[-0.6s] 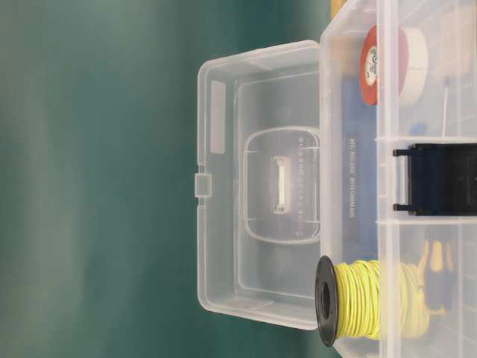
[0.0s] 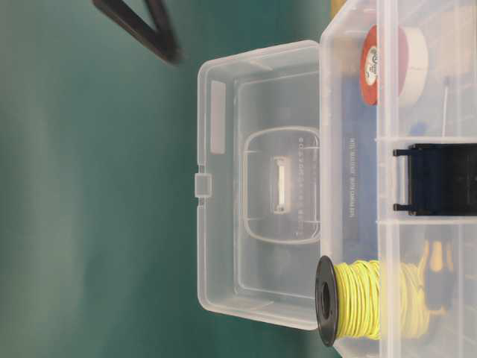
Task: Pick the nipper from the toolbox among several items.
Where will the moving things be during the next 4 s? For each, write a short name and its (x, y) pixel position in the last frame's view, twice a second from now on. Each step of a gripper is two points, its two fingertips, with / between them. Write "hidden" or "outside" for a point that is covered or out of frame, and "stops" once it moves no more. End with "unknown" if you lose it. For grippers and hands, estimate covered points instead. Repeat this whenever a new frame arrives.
blue-handled pliers: (419, 170) (419, 170) (417, 170) (412, 171) (311, 164) hidden hidden hidden hidden
black robot gripper: (177, 63)/(182, 57) (309, 129)/(307, 125) (392, 170)/(387, 167) (404, 172)/(400, 169) (309, 165)/(305, 160) (329, 163)/(326, 158) (476, 170)/(476, 164) (476, 157)/(476, 168) (294, 91)/(269, 119)

